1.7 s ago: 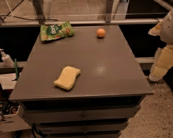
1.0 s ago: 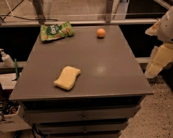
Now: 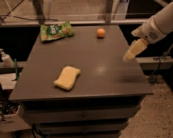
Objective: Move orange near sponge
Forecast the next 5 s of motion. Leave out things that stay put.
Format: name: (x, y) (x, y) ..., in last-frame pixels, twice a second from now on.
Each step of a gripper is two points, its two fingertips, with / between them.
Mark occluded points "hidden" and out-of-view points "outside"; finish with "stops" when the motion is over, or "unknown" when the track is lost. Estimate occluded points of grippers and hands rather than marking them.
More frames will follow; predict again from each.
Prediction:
orange: (101, 33) (101, 33) (101, 33) (101, 33) (101, 33) (101, 33) (101, 33) (101, 33) (103, 32) (104, 32) (103, 37)
robot gripper: (125, 60)/(132, 33) (122, 59)/(130, 33) (116, 55)/(126, 32) (109, 48)/(121, 29) (102, 42)/(116, 27) (98, 39)/(109, 28) (95, 37)/(104, 29) (96, 37)/(103, 30) (100, 37)/(102, 32) (102, 37)/(103, 32) (101, 43)/(102, 36)

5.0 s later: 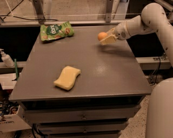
orange: (103, 37) (103, 44) (101, 46) (103, 54) (102, 57) (102, 57) (97, 60) (93, 64) (91, 65) (87, 67) (85, 68)
robot gripper: (101, 43)/(102, 36) (101, 51)/(101, 43) (100, 52)/(100, 44) (102, 60)/(101, 53) (102, 63)/(100, 55) (101, 63)/(100, 55) (97, 67)/(95, 58) (93, 71)/(91, 61) (91, 73)/(88, 62) (88, 75)/(85, 63) (86, 75)/(83, 64)

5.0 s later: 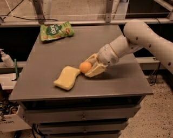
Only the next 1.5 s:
robot gripper: (86, 75)/(83, 64) (86, 76)/(83, 64) (92, 85)/(82, 61) (95, 85)/(81, 57)

